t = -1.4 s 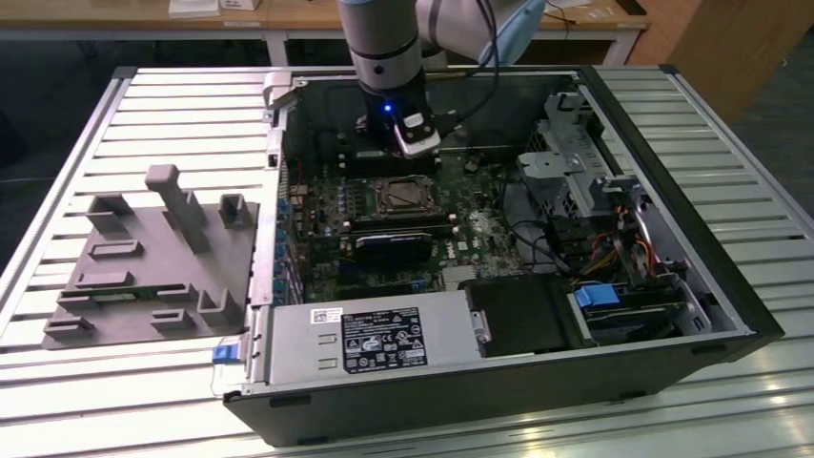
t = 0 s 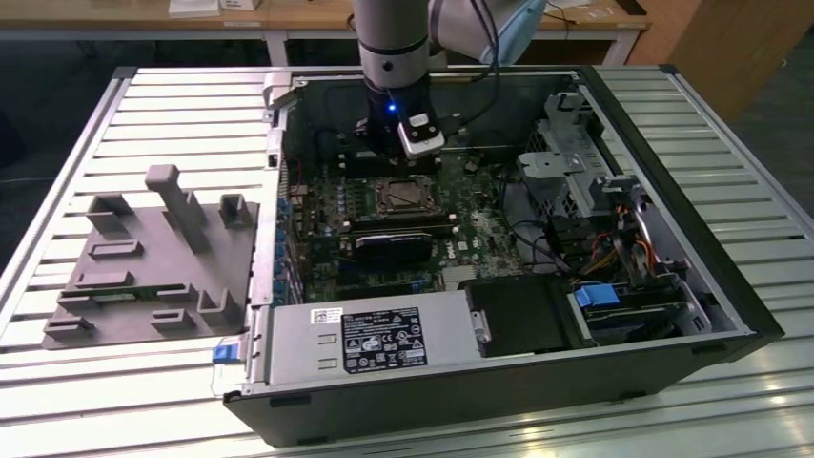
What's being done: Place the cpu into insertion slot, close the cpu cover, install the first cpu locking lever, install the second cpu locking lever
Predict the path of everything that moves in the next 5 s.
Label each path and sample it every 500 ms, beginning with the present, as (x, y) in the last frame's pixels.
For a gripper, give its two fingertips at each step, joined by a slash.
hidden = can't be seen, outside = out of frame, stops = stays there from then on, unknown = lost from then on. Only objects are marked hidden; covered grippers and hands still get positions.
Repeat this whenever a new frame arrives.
gripper: (405, 178)/(405, 178) (406, 184)/(406, 184) (407, 190)/(407, 190) (408, 196)/(408, 196) (408, 197)/(408, 197) (408, 195)/(408, 195) (409, 187)/(409, 187) stops

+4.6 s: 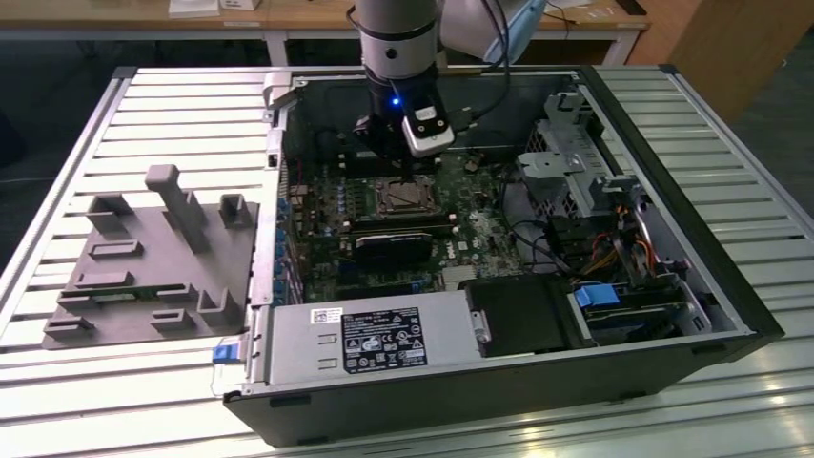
gripper: (410, 183)/(409, 183) (410, 186)/(410, 186) (411, 192)/(411, 192) (412, 197)/(412, 197) (413, 201)/(412, 201) (412, 204)/(411, 204) (411, 204)/(411, 204) (404, 205)/(404, 205) stops

